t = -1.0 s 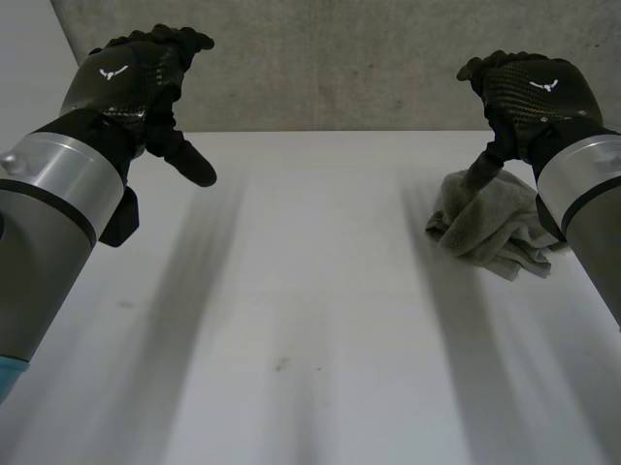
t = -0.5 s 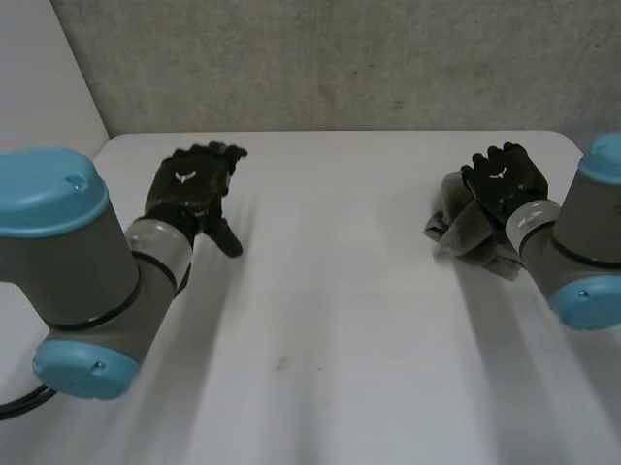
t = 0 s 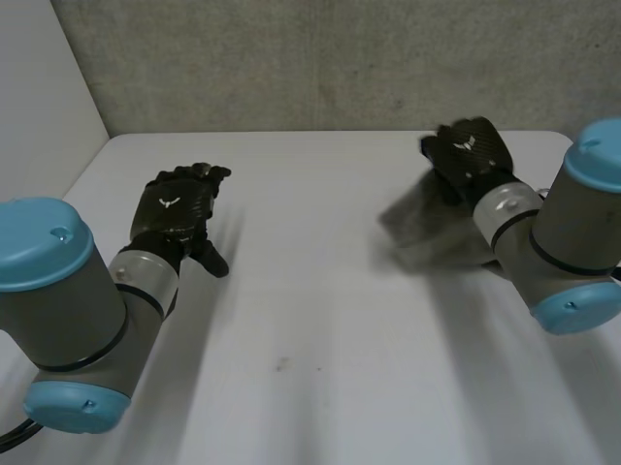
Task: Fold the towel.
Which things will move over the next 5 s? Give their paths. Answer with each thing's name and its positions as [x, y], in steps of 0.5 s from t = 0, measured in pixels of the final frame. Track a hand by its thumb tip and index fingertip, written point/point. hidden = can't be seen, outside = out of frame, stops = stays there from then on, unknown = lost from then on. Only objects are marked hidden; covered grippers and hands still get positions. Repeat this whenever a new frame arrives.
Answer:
grey towel: [447, 222] [413, 268] [393, 295] [393, 295] [382, 278] [354, 236] [332, 201] [318, 179] [300, 224] [296, 264] [302, 272]
left hand: [222, 271]/[228, 172] [215, 273]/[220, 175] [244, 292]/[255, 193] [314, 325]/[325, 235] [323, 301]/[328, 231] [297, 202]/[302, 158] [263, 136]/[270, 107] [219, 116]/[228, 89] [199, 212]/[209, 184] [197, 282]/[207, 253] [195, 285]/[205, 255]
right hand: [448, 198]/[427, 157] [480, 253]/[448, 198] [487, 281]/[452, 202] [452, 282]/[424, 204] [446, 276]/[415, 221] [461, 206]/[439, 165] [463, 153]/[446, 120] [446, 124]/[425, 92] [444, 218]/[414, 170] [453, 299]/[419, 243] [462, 317]/[433, 267]

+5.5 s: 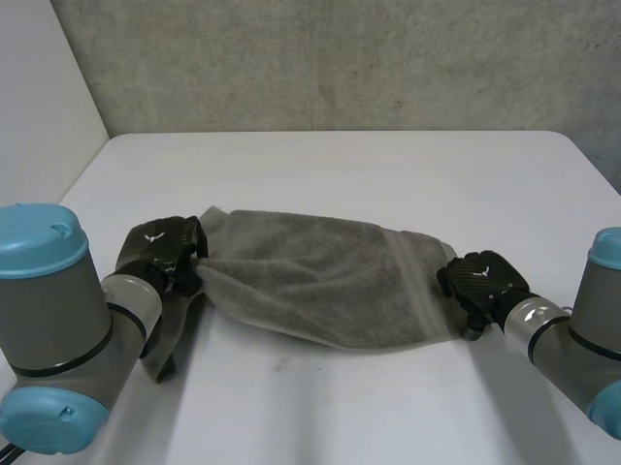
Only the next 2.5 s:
grey towel: [309, 280] [307, 276] [303, 272] [302, 294] [310, 290] [310, 290]
left hand: [193, 287]/[203, 258] [194, 289]/[204, 260] [194, 291]/[204, 263] [233, 345]/[250, 252] [167, 399]/[192, 303] [168, 394]/[186, 333]
right hand: [471, 334]/[446, 292] [469, 309]/[447, 278] [462, 288]/[443, 260] [499, 262]/[490, 243] [523, 258]/[516, 239] [525, 262]/[518, 242]

